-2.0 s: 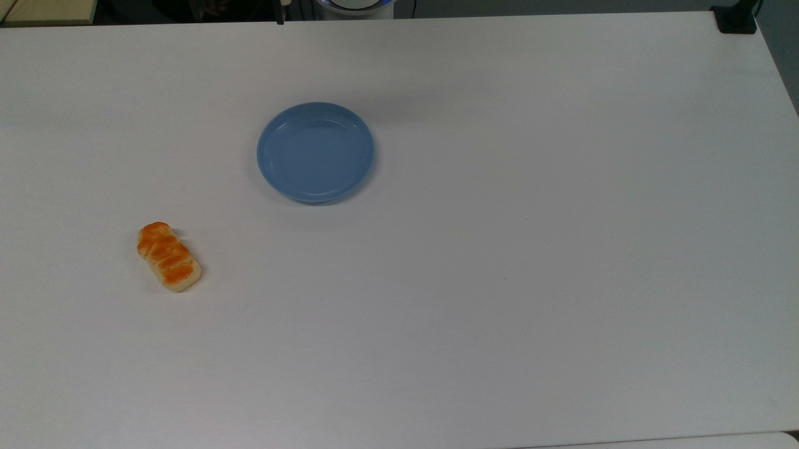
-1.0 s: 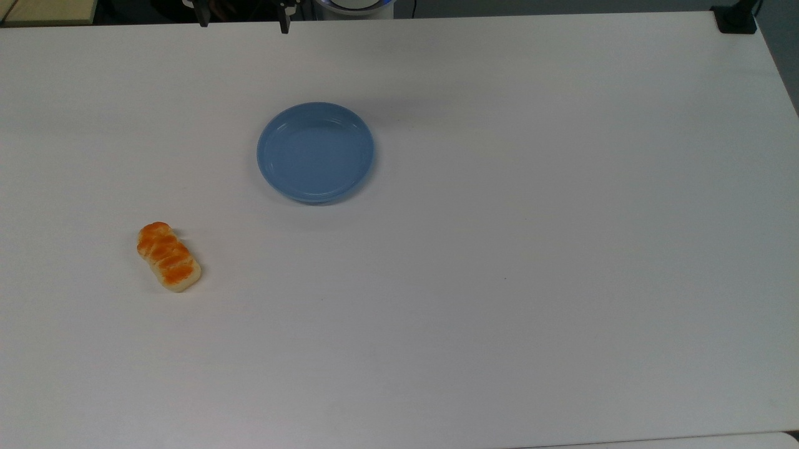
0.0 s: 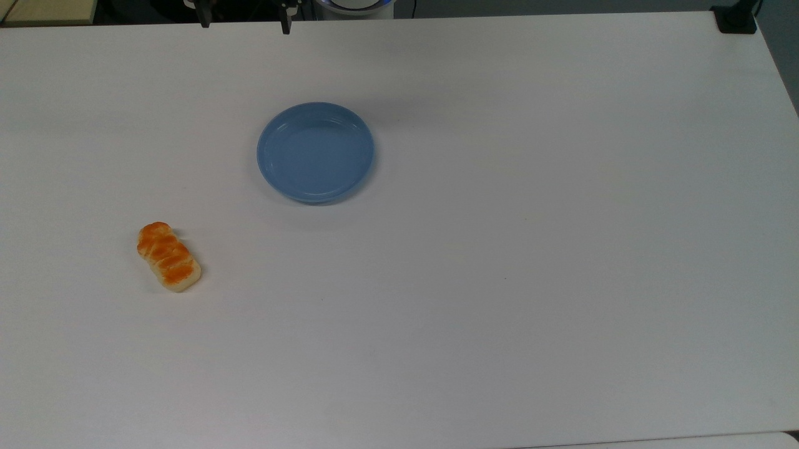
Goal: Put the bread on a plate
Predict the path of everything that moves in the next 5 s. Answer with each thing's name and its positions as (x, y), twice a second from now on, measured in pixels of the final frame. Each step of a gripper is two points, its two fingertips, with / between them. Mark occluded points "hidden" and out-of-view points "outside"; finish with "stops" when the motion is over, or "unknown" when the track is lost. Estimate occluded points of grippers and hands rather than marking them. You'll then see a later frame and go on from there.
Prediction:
gripper: (209, 23)/(282, 28) (210, 24)/(282, 29) (210, 25)/(282, 30) (210, 25)/(282, 30) (199, 32)/(272, 38) (125, 66)/(199, 64) (82, 122)/(154, 109) (83, 180)/(151, 163) (110, 219)/(172, 199) (140, 255)/(199, 234) (143, 267)/(201, 247)

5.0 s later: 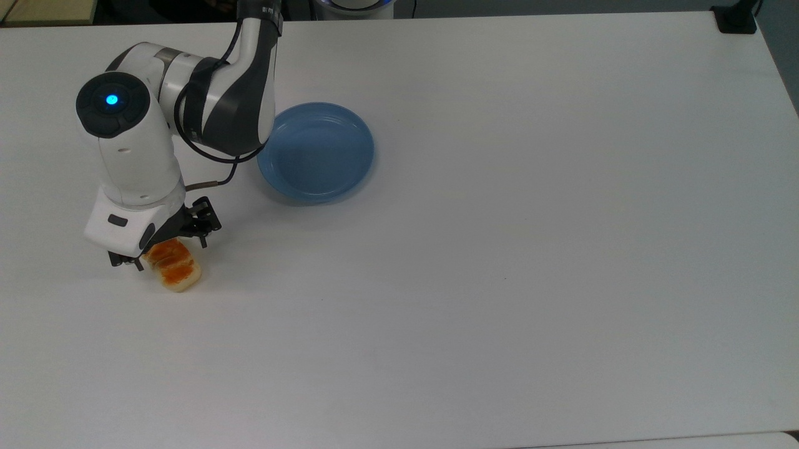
golden bread roll: (169, 257) (169, 257) (168, 257) (163, 255) (166, 228) (205, 155) (263, 68) (311, 94) (318, 126) (314, 147) (313, 150)
gripper: (143, 267)/(201, 247) (139, 265)/(195, 247) (152, 264)/(184, 253) (160, 262)/(175, 257) (142, 244)/(157, 239) (188, 170)/(204, 166) (257, 70)/(273, 67) (309, 93)/(323, 92) (312, 132)/(325, 131) (307, 152)/(319, 152) (288, 149)/(330, 149)

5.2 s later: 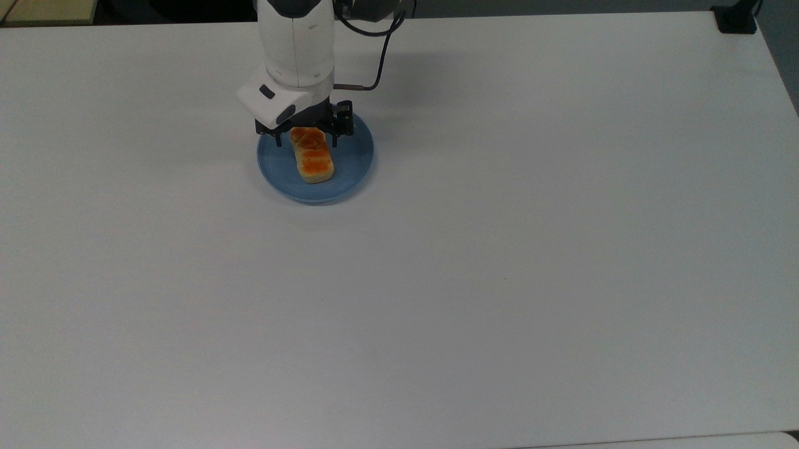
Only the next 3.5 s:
gripper: (283, 146)/(333, 146) (231, 72)/(293, 79) (196, 28)/(264, 38) (225, 32)/(298, 40) (203, 16)/(278, 26) outside/(254, 10) (179, 1)/(252, 13) (191, 18)/(261, 30)

